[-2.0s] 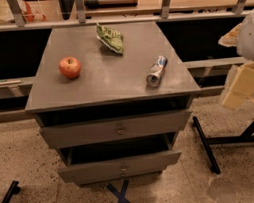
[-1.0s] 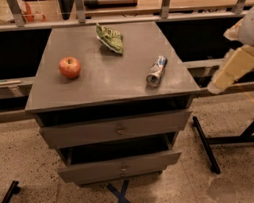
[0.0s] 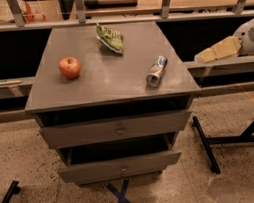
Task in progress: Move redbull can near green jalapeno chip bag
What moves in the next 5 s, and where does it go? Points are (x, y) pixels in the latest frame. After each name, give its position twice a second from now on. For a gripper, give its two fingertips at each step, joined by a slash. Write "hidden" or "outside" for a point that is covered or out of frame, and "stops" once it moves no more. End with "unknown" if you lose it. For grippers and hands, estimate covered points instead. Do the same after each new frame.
Red Bull can: (157, 71) (157, 71) (157, 71) (157, 71) (157, 71) (157, 71) (157, 71) (157, 71) (157, 71) (160, 71) (168, 71)
robot gripper with yellow fingers: (196, 59)/(226, 55) (191, 56)/(221, 59) (186, 55)/(218, 60) (176, 54)/(213, 61) (157, 51)/(204, 62) (147, 46)/(194, 58) (141, 50)/(188, 63) (140, 57)/(187, 68) (139, 63)/(185, 73) (146, 71)/(185, 75) (157, 74)/(183, 76)

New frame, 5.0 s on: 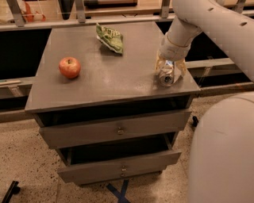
Red Bull can: (168, 71) (170, 70) (169, 70) (169, 70) (169, 70) (169, 70) (167, 70) (166, 60) (164, 51) (159, 34) (149, 4)
robot gripper with yellow fingers: (157, 74)/(183, 76) (161, 74)/(180, 75) (160, 73)/(179, 75) (160, 73)/(179, 75) (160, 73)/(179, 75) (160, 73)/(178, 74) (158, 73)/(177, 74) (154, 63)/(175, 64) (151, 53)/(173, 54) (148, 46)/(171, 48) outside

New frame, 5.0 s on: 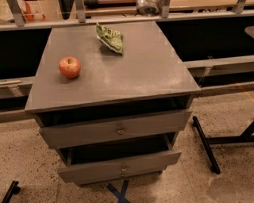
Red Bull can: (149, 4) hidden hidden hidden (146, 3) (144, 12) (141, 21) (143, 18) (144, 20) (144, 28) (139, 35)
robot gripper with yellow fingers: outside outside outside outside (139, 0)/(153, 6) (135, 8)/(150, 16) (130, 15)/(146, 27) (133, 14)/(147, 25) (135, 15)/(148, 27) (135, 23)/(147, 35) (131, 28)/(143, 41)

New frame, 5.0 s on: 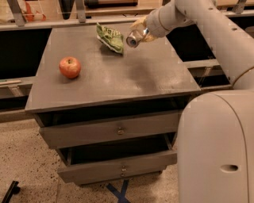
Red Bull can: (139, 35) (132, 37) (132, 37) (134, 41) (135, 46) (134, 48) (134, 50) (131, 49) (130, 50) stops
robot gripper with yellow fingers: (131, 28)/(143, 41) (124, 30)/(136, 43) (123, 31)/(136, 43) (125, 36)/(138, 47) (125, 42)/(139, 52) (125, 44)/(138, 54) (124, 45)/(138, 55) (119, 36)/(137, 53) (118, 31)/(139, 54) stops

